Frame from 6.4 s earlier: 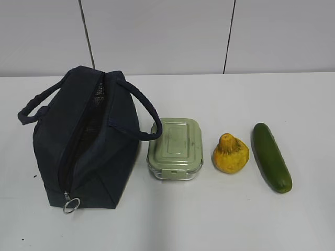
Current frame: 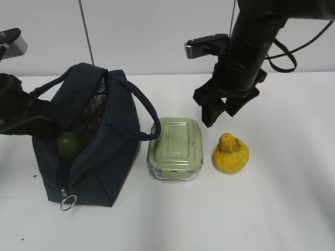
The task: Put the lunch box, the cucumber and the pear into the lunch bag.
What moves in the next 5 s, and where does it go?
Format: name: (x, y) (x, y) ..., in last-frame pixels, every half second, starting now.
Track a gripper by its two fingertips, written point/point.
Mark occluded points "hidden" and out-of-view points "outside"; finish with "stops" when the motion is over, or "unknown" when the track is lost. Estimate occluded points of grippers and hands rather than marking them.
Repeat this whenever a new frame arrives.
dark blue lunch bag: (87, 136) (89, 136) (91, 136) (93, 136) (95, 137) (97, 137) (99, 137) (101, 137) (103, 137) (105, 137) (108, 138)
green cucumber: (79, 142) (81, 142) (84, 141) (86, 140) (89, 139) (91, 139) (94, 138) (96, 137) (99, 137) (101, 136) (104, 135)
robot's right gripper: (207, 122)/(227, 113) (217, 139)/(235, 130) (224, 147)/(234, 141) (199, 66)/(206, 63) (104, 52)/(112, 51) (105, 103)/(111, 101) (91, 80)/(115, 72) (177, 97)/(196, 92) (193, 130)/(209, 137) (186, 141)/(201, 149) (182, 140)/(192, 147)

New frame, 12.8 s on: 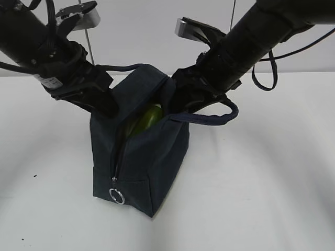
robot's left gripper: (104, 110)/(116, 112) (101, 111)/(115, 114) (76, 119)/(91, 125) (58, 107)/(74, 115) (57, 109)/(72, 117) (56, 116)/(72, 124) (56, 116)/(72, 124) (56, 116)/(72, 124) (56, 116)/(72, 124) (52, 117)/(67, 127) (50, 155)/(63, 169)
robot's right gripper: (170, 111)/(184, 110) (159, 78)/(176, 79) (133, 93)/(152, 87) (178, 124)/(197, 113) (144, 213)/(163, 190) (123, 238)/(140, 218) (106, 236)/(120, 222) (104, 225)/(113, 216) (111, 222)/(111, 221) (87, 188)/(87, 188) (90, 164)/(90, 164)

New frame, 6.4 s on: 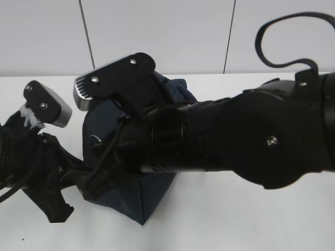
dark blue lunch bag: (137, 146) (136, 146) (134, 145) (132, 144) (131, 143) (129, 142) (128, 142) (126, 141) (125, 140) (123, 139) (122, 138)
robot's left gripper: (94, 175)/(94, 175) (94, 175)/(94, 175) (92, 180)/(92, 180) (92, 180)/(93, 180) (92, 179)/(92, 179) (89, 175)/(89, 175) (88, 170)/(89, 171) (49, 104)/(67, 116) (116, 45)/(132, 52) (138, 71)/(150, 78) (145, 86)/(146, 87)
robot's right gripper: (99, 153)/(99, 153) (96, 135)/(96, 134) (121, 96)/(122, 96) (162, 72)/(162, 72) (169, 65)/(170, 65) (178, 73)/(178, 73) (173, 90)/(173, 90) (171, 91)/(172, 91) stops

